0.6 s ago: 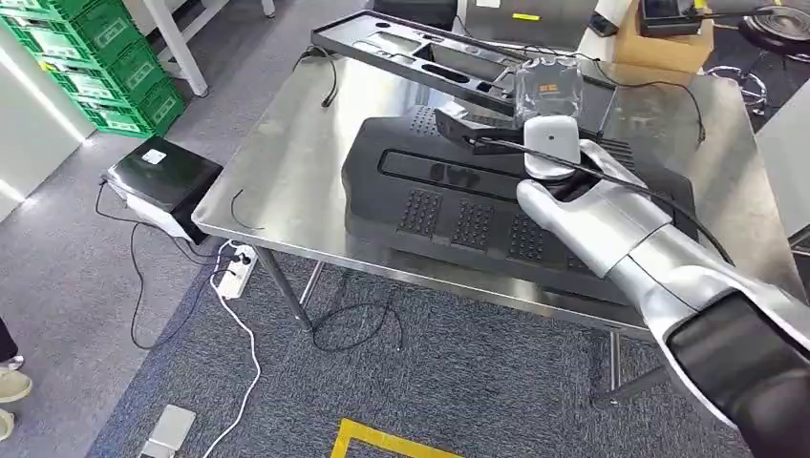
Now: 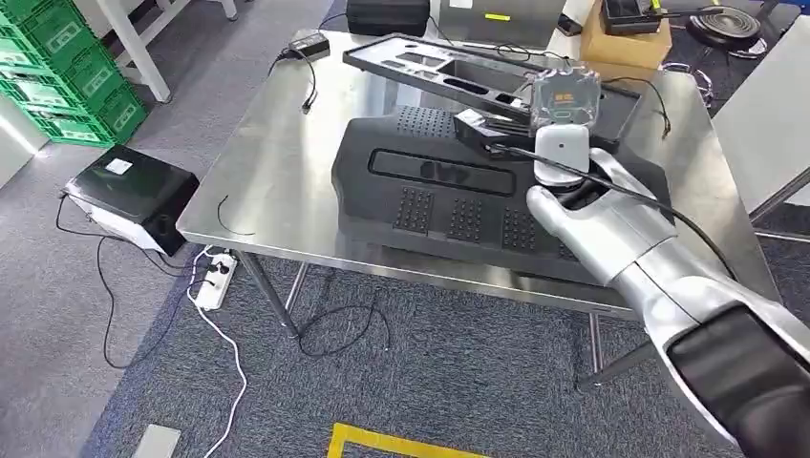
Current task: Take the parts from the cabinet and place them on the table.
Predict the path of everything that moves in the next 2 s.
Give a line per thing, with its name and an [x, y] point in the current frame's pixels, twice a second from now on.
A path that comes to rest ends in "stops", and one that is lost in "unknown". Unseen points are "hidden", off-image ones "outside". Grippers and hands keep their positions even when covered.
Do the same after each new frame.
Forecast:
black plastic console frame: [491, 86] [473, 87] [453, 100] [432, 113] [415, 124]
robot's right hand: [554, 94] [536, 104] [526, 115] [496, 134] [467, 138]

